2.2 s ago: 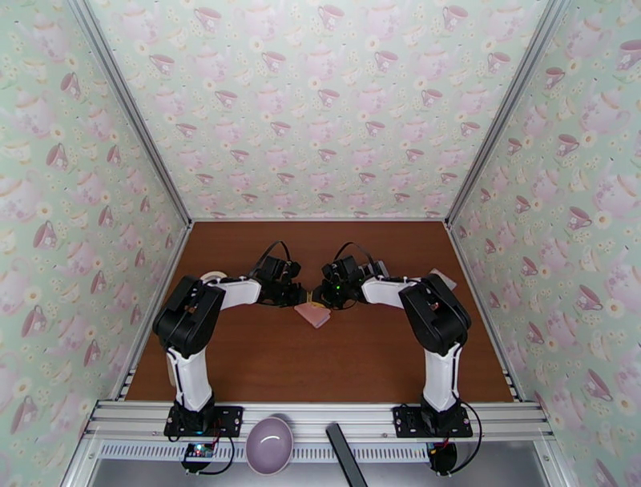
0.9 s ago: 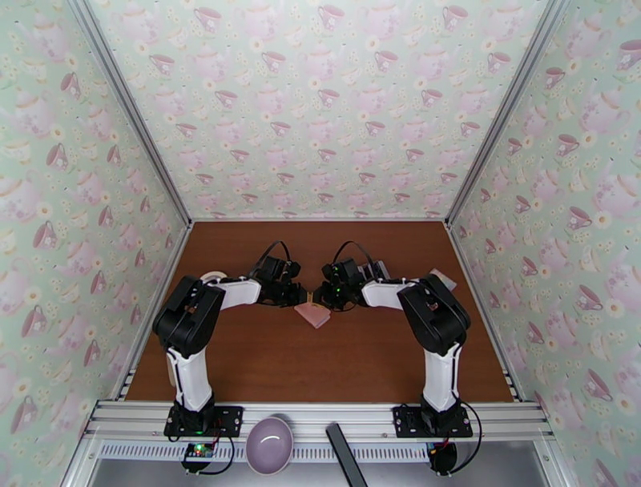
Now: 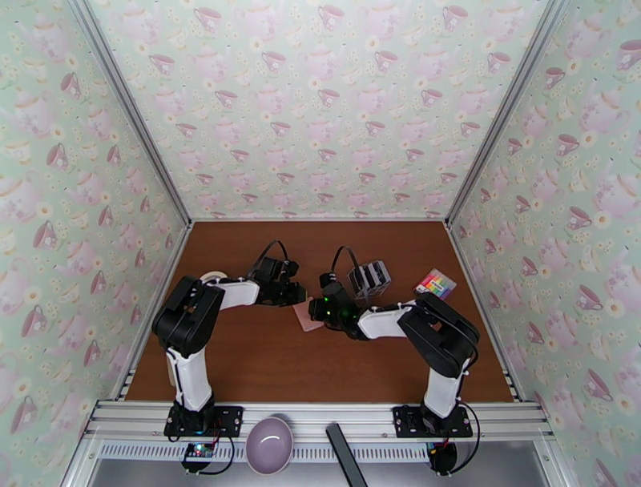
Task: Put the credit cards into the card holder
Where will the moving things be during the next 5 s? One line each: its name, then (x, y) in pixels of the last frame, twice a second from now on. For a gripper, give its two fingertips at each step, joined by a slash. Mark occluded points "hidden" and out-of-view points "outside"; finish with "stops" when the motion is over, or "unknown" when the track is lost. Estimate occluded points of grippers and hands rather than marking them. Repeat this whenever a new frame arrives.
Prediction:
pink card holder: (309, 315) (309, 315) (303, 320) hidden (314, 329) stops
left gripper: (304, 300)/(304, 298) (304, 300)/(304, 298) (303, 301)/(303, 299) (303, 301)/(303, 299) (301, 302)/(301, 300) (305, 306)/(305, 304) (306, 316)/(306, 314) stops
right gripper: (309, 312)/(309, 310) (309, 313)/(309, 311) (304, 319)/(306, 317) (287, 312)/(288, 310) (290, 314)/(291, 312) (310, 309)/(310, 307) (319, 306)/(319, 304) (316, 324)/(317, 322) (327, 320)/(327, 318) (325, 323)/(326, 321) (323, 324)/(324, 321)

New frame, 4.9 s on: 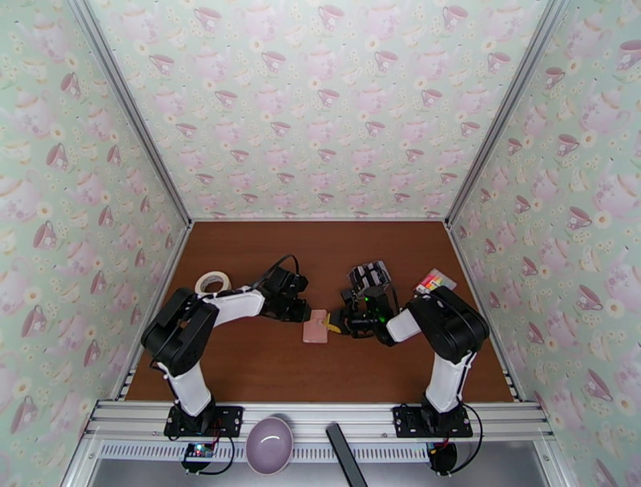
left gripper: (309, 318)/(309, 316) (311, 316)/(311, 314) (313, 315)/(313, 313) (314, 315)/(314, 313) (314, 315)/(314, 313) (314, 315)/(314, 313) (314, 314)/(314, 312) (310, 310)/(310, 308) (284, 300)/(283, 297) (258, 290)/(255, 286) (245, 284)/(241, 281)
right gripper: (324, 325)/(324, 322) (322, 323)/(323, 321) (320, 322)/(321, 320) (318, 322)/(319, 320) (317, 322)/(318, 320) (315, 322)/(316, 320) (314, 322)/(314, 320) (323, 323)/(317, 317) (359, 306)/(356, 300) (394, 288)/(396, 283) (393, 282)/(396, 278)

